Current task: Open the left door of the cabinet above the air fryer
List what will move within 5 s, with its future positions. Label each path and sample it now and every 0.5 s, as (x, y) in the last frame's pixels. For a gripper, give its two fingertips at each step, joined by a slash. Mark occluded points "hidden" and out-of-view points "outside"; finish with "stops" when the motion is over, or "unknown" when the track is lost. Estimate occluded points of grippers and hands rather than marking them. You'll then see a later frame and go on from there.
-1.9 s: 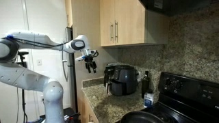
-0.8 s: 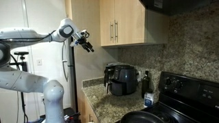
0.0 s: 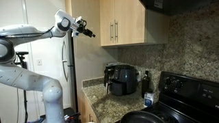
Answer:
light wooden cabinet door: (107, 23) (107, 23) (107, 23) (107, 23) (107, 23) (107, 23) (107, 23) (106, 23) (102, 23) (103, 23) (105, 23)
gripper: (95, 36)/(91, 36) (102, 37)/(100, 37) (107, 37)/(105, 36) (113, 36)/(110, 36) (113, 35)/(111, 36) (112, 35)/(112, 35) (113, 35)/(112, 35) (109, 35)/(108, 35) (101, 35)/(99, 35) (88, 41)/(87, 40) (84, 41)/(81, 39)

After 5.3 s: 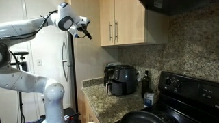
gripper: (91, 38)/(87, 34) (100, 34)/(95, 31) (106, 27)/(100, 25) (106, 33)/(100, 31) (109, 35)/(103, 34) (112, 37)/(106, 36) (113, 36)/(107, 35) (112, 36)/(109, 35) (112, 36)/(111, 36) (110, 36)/(109, 35) (103, 35)/(101, 35)

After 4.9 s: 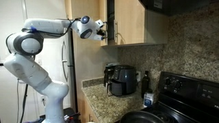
light wooden cabinet door: (103, 23) (100, 23) (96, 23) (92, 23) (90, 23) (90, 23) (91, 23) (90, 23) (90, 23) (90, 23) (88, 23)
gripper: (104, 35)/(102, 35) (98, 35)/(96, 35) (92, 34)/(90, 34) (75, 36)/(74, 36) (74, 42)/(70, 42) (76, 42)/(69, 42) (75, 43)/(68, 44) (75, 38)/(68, 38) (80, 39)/(74, 39) (84, 41)/(78, 41) (80, 43)/(72, 42)

